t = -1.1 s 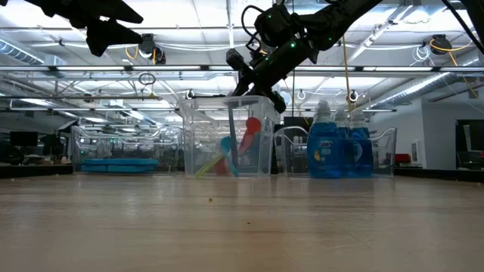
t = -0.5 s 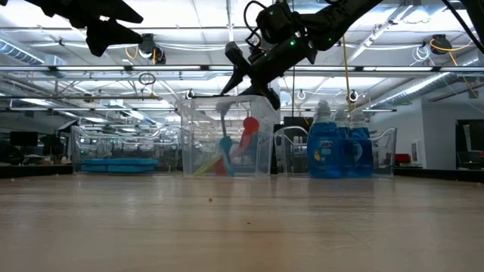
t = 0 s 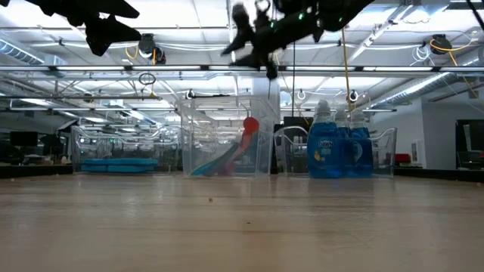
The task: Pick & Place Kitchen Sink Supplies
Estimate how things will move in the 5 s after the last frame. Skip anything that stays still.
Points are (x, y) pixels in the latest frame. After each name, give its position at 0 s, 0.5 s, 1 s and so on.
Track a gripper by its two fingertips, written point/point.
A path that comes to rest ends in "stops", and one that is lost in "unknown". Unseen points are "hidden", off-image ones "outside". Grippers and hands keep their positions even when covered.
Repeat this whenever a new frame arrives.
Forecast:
robot's left gripper: (145, 36)/(140, 14) (147, 29)/(142, 6) (138, 4)/outside outside (118, 11)/outside (109, 39)/(95, 19) (110, 50)/(97, 32) (110, 56)/(99, 39) stops
robot's right gripper: (224, 59)/(230, 68) outside/(258, 1) outside (331, 7)/(331, 7) (368, 32)/(368, 32) (381, 60)/(381, 60) (376, 89)/(376, 89) (366, 91)/(366, 91) stops

